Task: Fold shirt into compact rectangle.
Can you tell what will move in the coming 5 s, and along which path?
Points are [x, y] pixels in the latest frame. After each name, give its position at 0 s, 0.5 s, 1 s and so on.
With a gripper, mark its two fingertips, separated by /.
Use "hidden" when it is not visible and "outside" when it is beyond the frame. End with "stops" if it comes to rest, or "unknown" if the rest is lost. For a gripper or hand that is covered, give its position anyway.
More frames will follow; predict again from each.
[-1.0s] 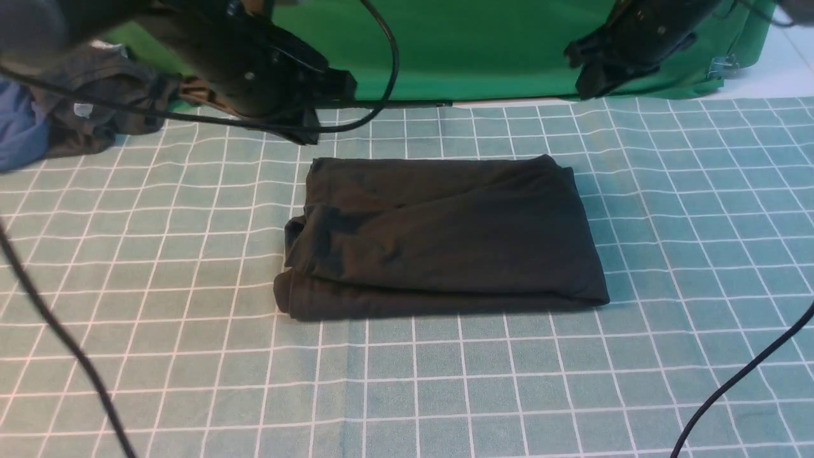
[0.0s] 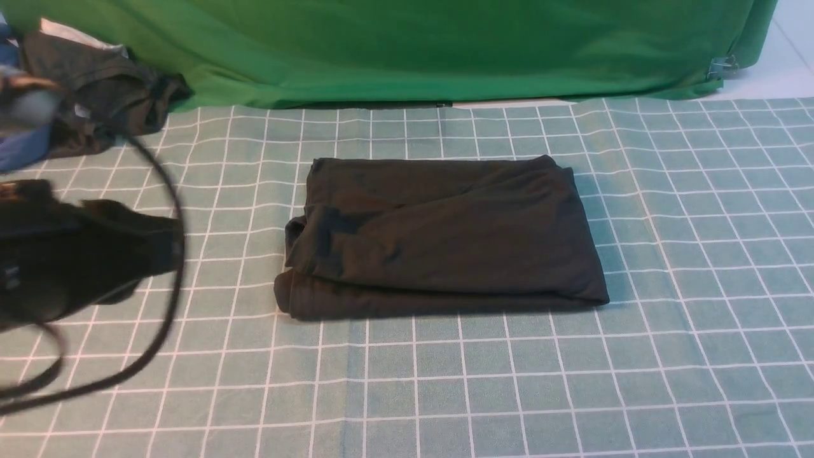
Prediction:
robot's left gripper: [172, 238]/[174, 237] [83, 263]/[84, 263] [68, 217]/[69, 217] [64, 215]/[65, 215] [63, 220]/[65, 220] [51, 368]/[53, 368] [57, 385]/[59, 385] stops

